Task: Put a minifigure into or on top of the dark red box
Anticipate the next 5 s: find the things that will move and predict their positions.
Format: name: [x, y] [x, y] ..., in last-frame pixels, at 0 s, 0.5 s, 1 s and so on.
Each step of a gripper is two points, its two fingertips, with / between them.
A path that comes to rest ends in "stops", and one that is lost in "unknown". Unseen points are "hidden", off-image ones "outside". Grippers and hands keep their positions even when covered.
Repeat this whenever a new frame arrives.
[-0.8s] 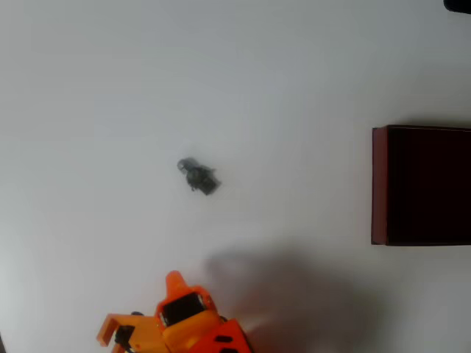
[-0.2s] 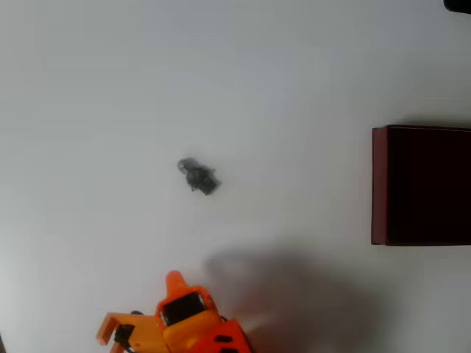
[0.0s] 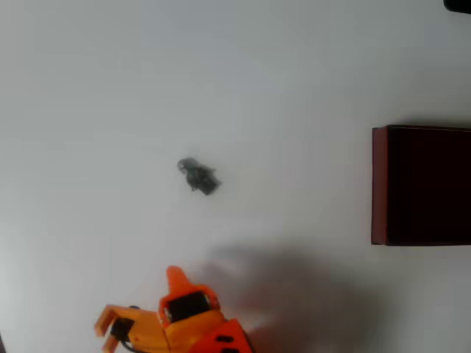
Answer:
gripper: [180, 277]/[179, 275] [191, 261]/[201, 246] [188, 233]/[207, 215] [195, 203]/[214, 183] [202, 194]/[220, 175] [205, 199]/[221, 180] [200, 202]/[215, 184] [201, 202]/[214, 186] [202, 200]/[214, 185] [205, 200]/[213, 192] [205, 201]/[211, 196]

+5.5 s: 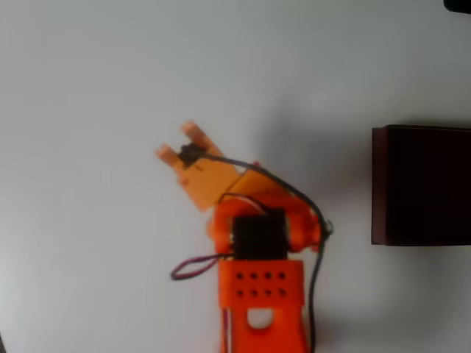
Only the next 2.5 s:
gripper: [238, 202]/[244, 196] [376, 232]/[384, 229] [431, 207]/[445, 202] [365, 189]/[376, 178] [171, 247]/[170, 245] [157, 283]/[157, 283]

